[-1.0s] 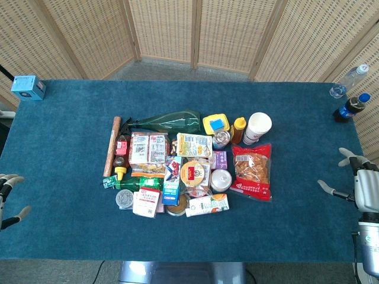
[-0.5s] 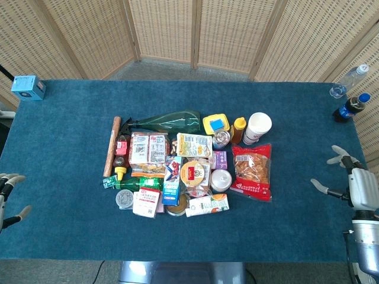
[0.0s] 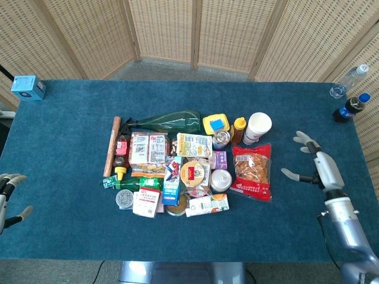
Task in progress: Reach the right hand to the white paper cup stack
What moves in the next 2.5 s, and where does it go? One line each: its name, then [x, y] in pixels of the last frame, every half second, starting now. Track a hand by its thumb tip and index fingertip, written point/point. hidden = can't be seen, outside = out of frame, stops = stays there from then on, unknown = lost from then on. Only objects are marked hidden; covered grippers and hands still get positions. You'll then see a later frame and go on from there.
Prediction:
white paper cup stack: [257, 128] [257, 128] [257, 128] [257, 128] [261, 129] [266, 131]
left robot hand: [32, 207]/[27, 177] [27, 208]/[22, 179] [26, 206]/[20, 177] [21, 209]/[15, 179] [17, 210]/[8, 181] [15, 211]/[6, 181]
right robot hand: [282, 169]/[297, 132] [265, 153]/[277, 118] [264, 144]/[277, 111] [254, 138]/[265, 108] [255, 136]/[265, 111] [260, 135]/[272, 117]

